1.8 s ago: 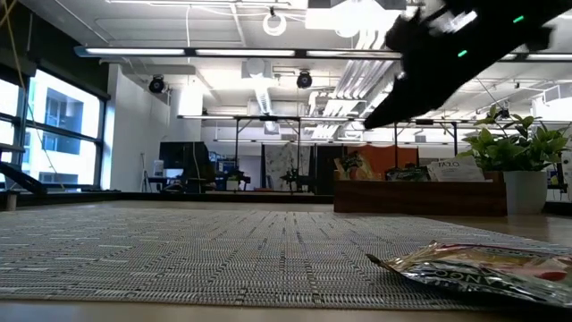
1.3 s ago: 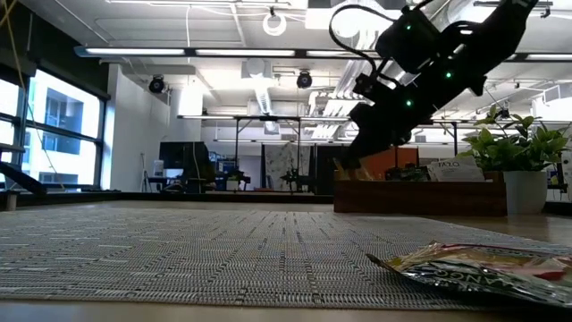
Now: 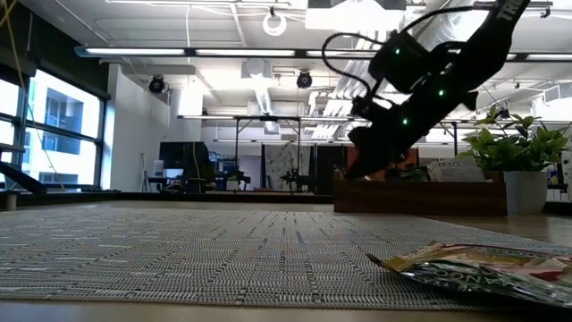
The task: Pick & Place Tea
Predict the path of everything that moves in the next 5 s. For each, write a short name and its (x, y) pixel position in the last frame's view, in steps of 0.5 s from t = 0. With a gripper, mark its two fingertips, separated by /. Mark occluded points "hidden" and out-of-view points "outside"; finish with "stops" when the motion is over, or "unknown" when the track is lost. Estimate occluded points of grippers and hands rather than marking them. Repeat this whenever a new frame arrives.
mango foil tea packet: (490, 271) (490, 271) (490, 271) (490, 271) (490, 271) (490, 271) (490, 271) (490, 271) (490, 271) (490, 265) (491, 259)
robot's right gripper: (346, 176)/(346, 176) (346, 154)/(346, 154) (435, 19)/(434, 20) outside/(436, 15) outside/(478, 17) outside/(501, 58) outside/(528, 118) outside/(567, 208) outside/(449, 204) (479, 285)/(422, 265) (466, 298)/(461, 296)

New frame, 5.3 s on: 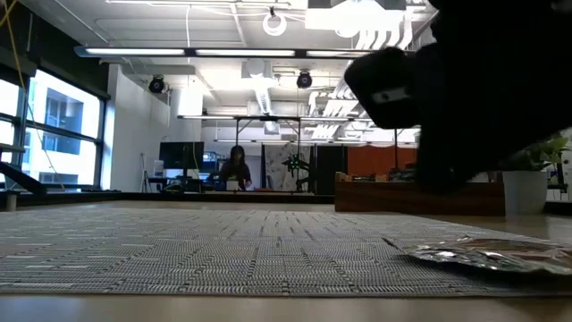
mango foil tea packet: (492, 255) (487, 254) (483, 254) (457, 197) (432, 139) (411, 90) (403, 90) (386, 139) (365, 160) (366, 175) (365, 188)
robot's right gripper: (437, 193)/(431, 192) (436, 190)/(388, 186) (450, 289)/(393, 272) (395, 256)/(389, 255) (391, 114)/(390, 113) (422, 60)/(422, 60) (415, 60)/(415, 60) (394, 118)/(394, 118) (382, 145)/(382, 145) (377, 147)/(378, 147) (373, 144)/(377, 144)

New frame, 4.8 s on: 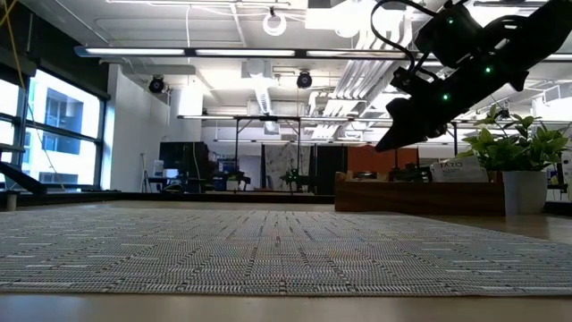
robot's left gripper: outside outside outside outside (134, 22)/(134, 21) outside outside outside (137, 56)/(137, 56) (143, 91)/(143, 91) (140, 99)/(140, 99)
robot's right gripper: (376, 148)/(378, 147) (368, 71)/(368, 76) outside outside outside outside outside outside outside (525, 19)/(501, 29) (514, 37)/(492, 47)

